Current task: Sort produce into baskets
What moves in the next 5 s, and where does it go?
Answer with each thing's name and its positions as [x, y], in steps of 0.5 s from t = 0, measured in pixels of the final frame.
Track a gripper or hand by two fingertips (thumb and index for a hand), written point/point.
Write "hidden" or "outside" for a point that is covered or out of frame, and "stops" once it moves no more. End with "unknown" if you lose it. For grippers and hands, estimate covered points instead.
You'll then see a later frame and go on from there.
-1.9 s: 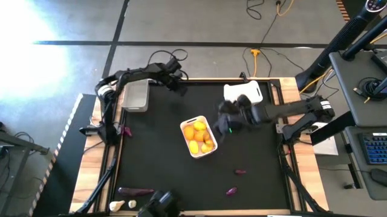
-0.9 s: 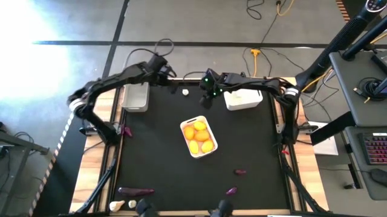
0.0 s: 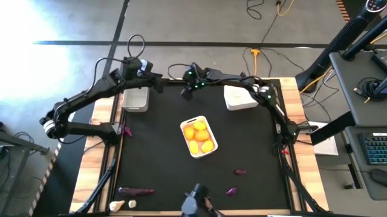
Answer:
left gripper: [160, 92]/[166, 82] [160, 93]/[165, 83] [160, 93]/[164, 83] [159, 94]/[164, 83] [159, 95]/[164, 84] [162, 99]/[172, 88] [163, 115]/[176, 106] [160, 138]/[171, 132] [150, 160]/[158, 154] [139, 181]/[148, 176] [127, 200]/[138, 198]
right gripper: [188, 99]/[181, 94] [185, 101]/[179, 97] [183, 101]/[178, 97] [190, 96]/[184, 91] [210, 88]/[205, 83] [230, 91]/[225, 86] [241, 99]/[236, 93] [244, 103]/[238, 97] [235, 103]/[230, 97] [234, 100]/[228, 93] [238, 99]/[233, 92]

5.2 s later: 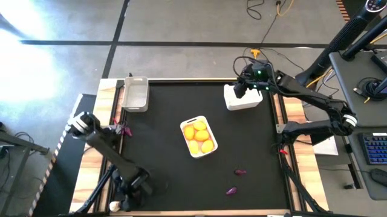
left gripper: [123, 208]/[134, 206] [122, 212]/[133, 211] [119, 211]/[128, 209] [118, 211]/[125, 208] [129, 193]/[137, 191] [154, 144]/[161, 141] [178, 97]/[183, 92] [181, 99]/[187, 92] [183, 100]/[189, 92] [170, 92]/[176, 86] [157, 86]/[162, 78]
right gripper: [239, 98]/[235, 91] [239, 98]/[233, 90] [238, 98]/[233, 91] [238, 99]/[233, 91] [239, 100]/[233, 93] [239, 105]/[233, 97] [234, 114]/[226, 108] [219, 113]/[212, 107] [204, 111]/[198, 105] [190, 106]/[184, 100] [177, 101]/[170, 94]

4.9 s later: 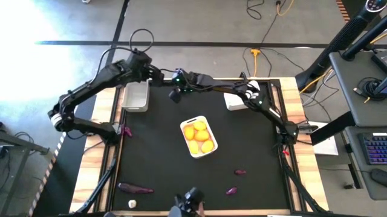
left gripper: [157, 86]/[162, 78] [157, 86]/[162, 78] [148, 79]/[152, 71] [145, 79]/[149, 72] [144, 80]/[149, 73] [144, 81]/[149, 73] [144, 81]/[149, 74] [144, 81]/[149, 74] [146, 87]/[152, 79] [150, 101]/[159, 92] [153, 117]/[163, 108]
right gripper: [177, 102]/[170, 96] [179, 96]/[172, 88] [180, 98]/[175, 91] [183, 102]/[177, 96] [181, 101]/[177, 95] [178, 100]/[175, 93] [182, 101]/[179, 95] [188, 102]/[184, 97] [199, 102]/[194, 98] [217, 99]/[211, 94] [231, 97]/[225, 92]
hand on the right: [196, 214]/[201, 203] [196, 214]/[202, 204] outside [196, 213]/[200, 203] [195, 211]/[197, 198] [195, 208]/[193, 192] [197, 210]/[198, 197] [201, 213]/[204, 204] [203, 215]/[208, 208] outside outside

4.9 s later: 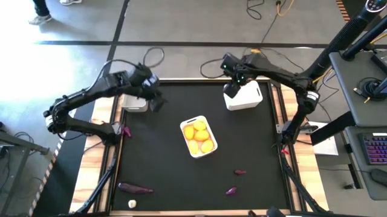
left gripper: [154, 112]/[164, 102] [148, 137]/[158, 130] [142, 163]/[152, 157] [132, 195]/[144, 193] [129, 203]/[142, 206] [128, 200]/[139, 203] [129, 203]/[138, 205] [127, 205]/[136, 206] [127, 203]/[137, 205] [126, 203]/[136, 204] [126, 205]/[137, 209]
right gripper: [231, 97]/[225, 92] [233, 98]/[227, 93] [236, 99]/[230, 93] [245, 104]/[239, 98] [239, 102]/[234, 95] [233, 99]/[227, 90] [230, 98]/[225, 90] stops

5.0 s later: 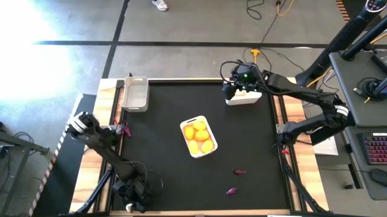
small white garlic bulb: [130, 207] [132, 209] hidden hidden hidden hidden [189, 99] [189, 99] [189, 99] [188, 99] [186, 99]
left gripper: [126, 205]/[137, 209] [128, 207]/[136, 210] [138, 182]/[146, 182] [148, 157]/[155, 155] [162, 126]/[168, 123] [178, 93]/[183, 89] [184, 100]/[192, 96] [179, 95]/[186, 90] [171, 90]/[177, 84] [164, 87]/[170, 80] [164, 87]/[170, 80]
right gripper: [229, 99]/[223, 90] [229, 102]/[223, 93] [230, 110]/[223, 101] [231, 117]/[224, 109] [224, 113]/[218, 106] [213, 101]/[207, 95] [206, 101]/[201, 95] [205, 106]/[199, 100] [200, 109]/[195, 102] [193, 106]/[189, 97] [191, 108]/[186, 97]
hand on the right: outside outside outside outside outside outside [227, 216]/[233, 210] [222, 216]/[226, 211] [213, 215]/[216, 207] [210, 215]/[211, 207] [207, 216]/[210, 210]

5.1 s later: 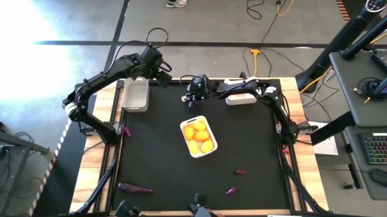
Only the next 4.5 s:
small white garlic bulb: [185, 99] [181, 98] [177, 96] [175, 95] [175, 95] [184, 96] [189, 98] stops
left gripper: [164, 87]/[170, 80] [163, 87]/[169, 81] [162, 87]/[168, 80] [163, 94]/[169, 87] [166, 105]/[172, 99] [177, 101]/[182, 96] [181, 101]/[187, 96] [173, 91]/[180, 85] [169, 88]/[176, 82] [159, 83]/[165, 76]
right gripper: [190, 108]/[186, 97] [192, 108]/[189, 99] [196, 102]/[189, 98] [193, 95]/[187, 90] [200, 84]/[194, 80] [205, 80]/[198, 75] [207, 83]/[199, 79] [200, 87]/[193, 83] [193, 100]/[186, 94] [192, 104]/[188, 96]
hand on the right: [207, 216]/[209, 211] [209, 216]/[212, 212] [209, 214]/[207, 204] [213, 211]/[210, 197] [224, 207]/[221, 190] [233, 209]/[230, 193] [235, 210]/[233, 194] [225, 209]/[222, 196] [213, 211]/[213, 197] [207, 213]/[207, 202]

